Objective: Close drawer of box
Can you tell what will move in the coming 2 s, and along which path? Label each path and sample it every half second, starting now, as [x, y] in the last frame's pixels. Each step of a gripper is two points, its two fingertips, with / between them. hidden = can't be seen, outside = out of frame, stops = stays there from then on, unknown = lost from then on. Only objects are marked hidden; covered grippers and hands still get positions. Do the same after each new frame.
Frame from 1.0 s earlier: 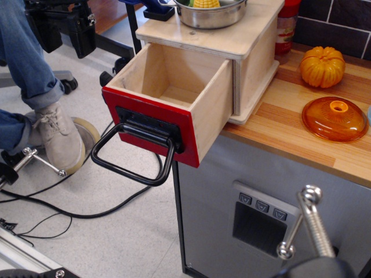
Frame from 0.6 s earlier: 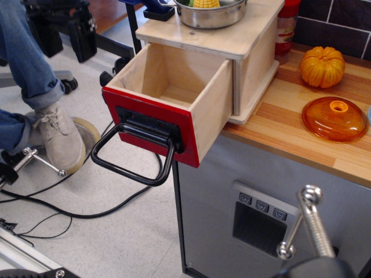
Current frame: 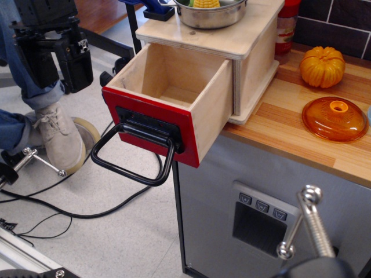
wooden drawer with red front: [169, 108] [169, 108] [169, 108] [178, 97] [190, 79]
black robot gripper: [48, 85]/[82, 89] [85, 118]/[124, 127] [108, 127]/[150, 136] [125, 111]/[167, 118] [141, 101]/[182, 108]

